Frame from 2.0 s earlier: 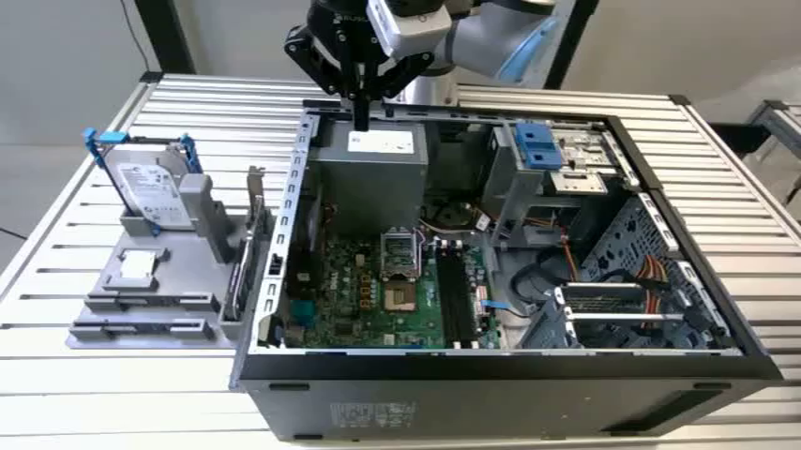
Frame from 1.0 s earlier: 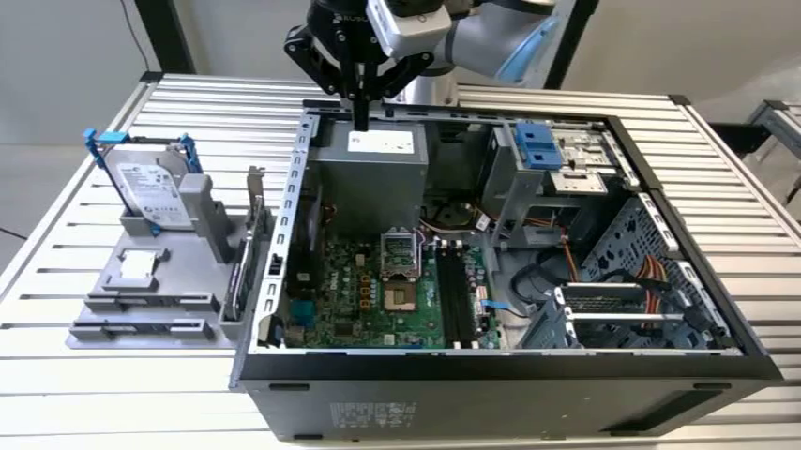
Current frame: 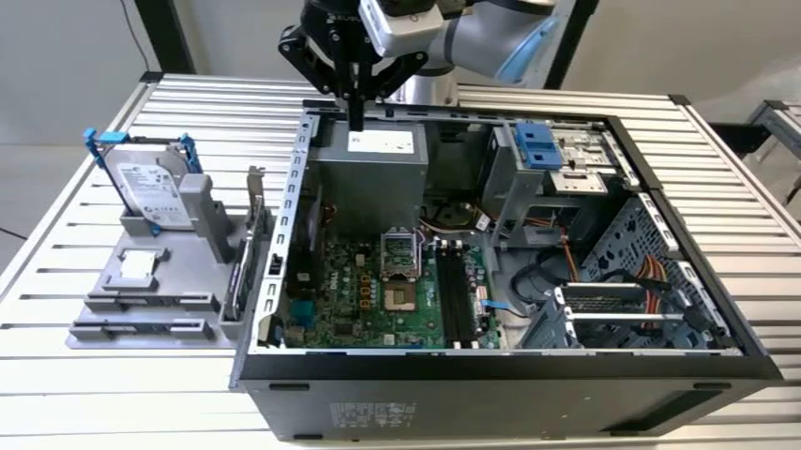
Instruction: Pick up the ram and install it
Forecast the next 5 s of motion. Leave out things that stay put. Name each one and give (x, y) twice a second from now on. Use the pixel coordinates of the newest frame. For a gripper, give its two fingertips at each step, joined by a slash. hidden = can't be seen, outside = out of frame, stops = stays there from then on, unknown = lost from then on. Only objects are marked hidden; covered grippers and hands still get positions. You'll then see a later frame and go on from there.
gripper: (359, 125)/(359, 125) (353, 125)/(353, 125) (347, 125)/(347, 125) (342, 125)/(342, 125) (337, 125)/(337, 125) (333, 125)/(333, 125) (329, 124)/(329, 124) (324, 124)/(324, 124) (319, 124)/(319, 124) (315, 124)/(315, 124) (311, 124)/(311, 124)

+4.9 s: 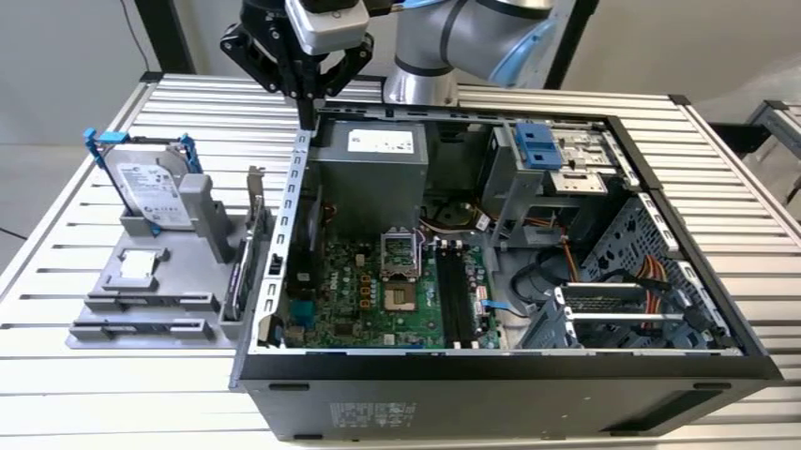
gripper: (312, 124)/(312, 124) (307, 124)/(307, 124) (303, 124)/(303, 124) (298, 124)/(298, 124) (294, 123)/(294, 123) (289, 123)/(289, 123) (284, 123)/(284, 123) (279, 123)/(279, 123) (274, 123)/(274, 123) (269, 123)/(269, 123) (264, 123)/(264, 123)

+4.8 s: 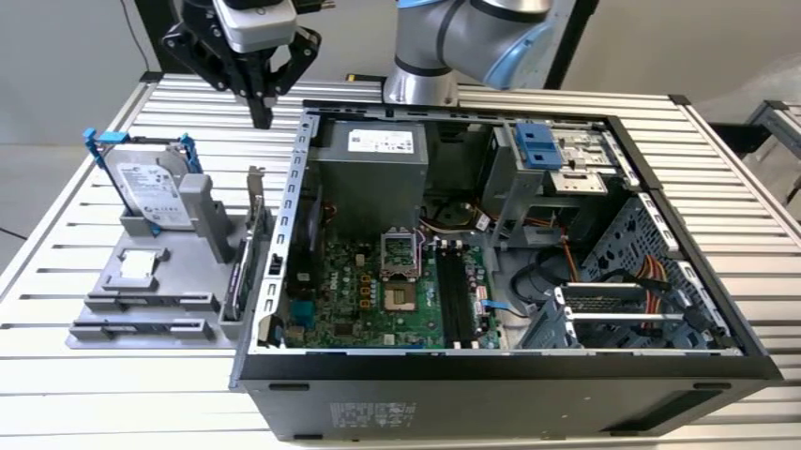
gripper: (266, 123)/(266, 123) (261, 122)/(261, 122) (255, 122)/(255, 122) (250, 122)/(250, 122) (244, 122)/(244, 122) (238, 122)/(238, 122) (232, 122)/(232, 122) (226, 121)/(226, 121) (219, 121)/(219, 121) (214, 121)/(214, 121) (208, 121)/(208, 121)

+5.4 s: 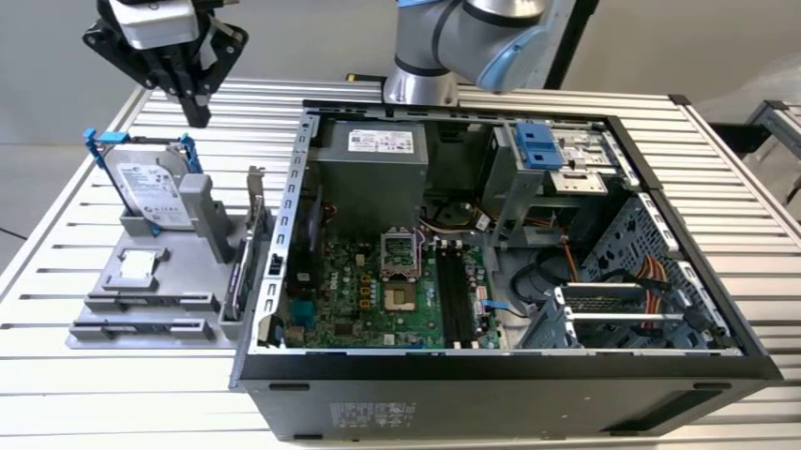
gripper: (203, 121)/(203, 121) (198, 120)/(198, 120) (192, 120)/(192, 120) (186, 120)/(186, 120) (180, 120)/(180, 120) (173, 120)/(173, 120) (166, 119)/(166, 119) (159, 119)/(159, 119) (153, 119)/(153, 119) (146, 119)/(146, 119) (140, 119)/(140, 119)

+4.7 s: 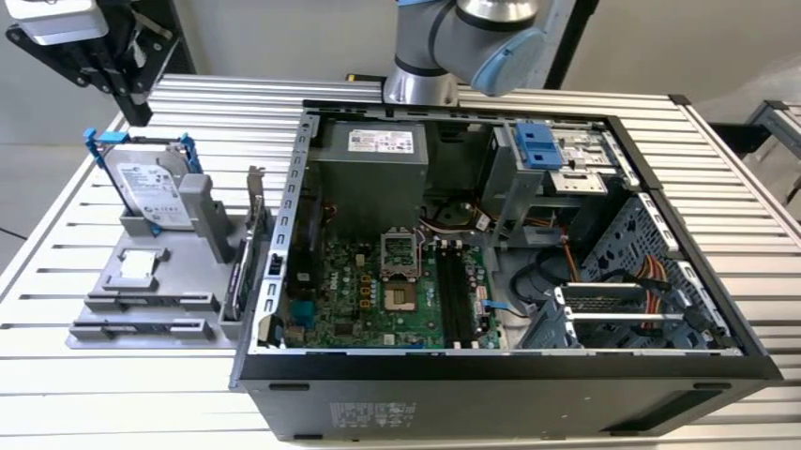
gripper: (144, 119)/(144, 119) (139, 119)/(139, 119) (134, 118)/(134, 118) (128, 118)/(128, 118) (123, 118)/(123, 118) (117, 118)/(117, 118) (112, 118)/(112, 118) (108, 118)/(108, 118) stops

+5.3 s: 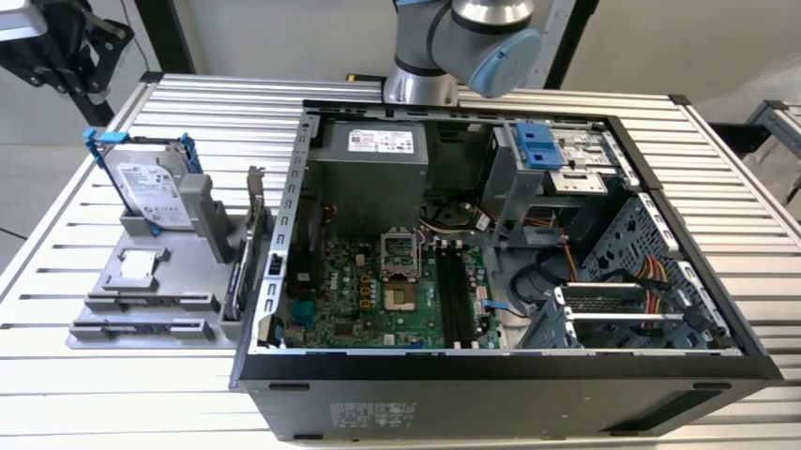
gripper: (103, 119)/(103, 119) (102, 120)/(102, 120) (99, 125)/(99, 125) (94, 131)/(94, 131) (91, 137)/(91, 137) (87, 142)/(87, 142) (83, 147)/(83, 147) (79, 154)/(79, 154) (74, 161)/(74, 161) (69, 168)/(69, 168) (64, 176)/(64, 176)

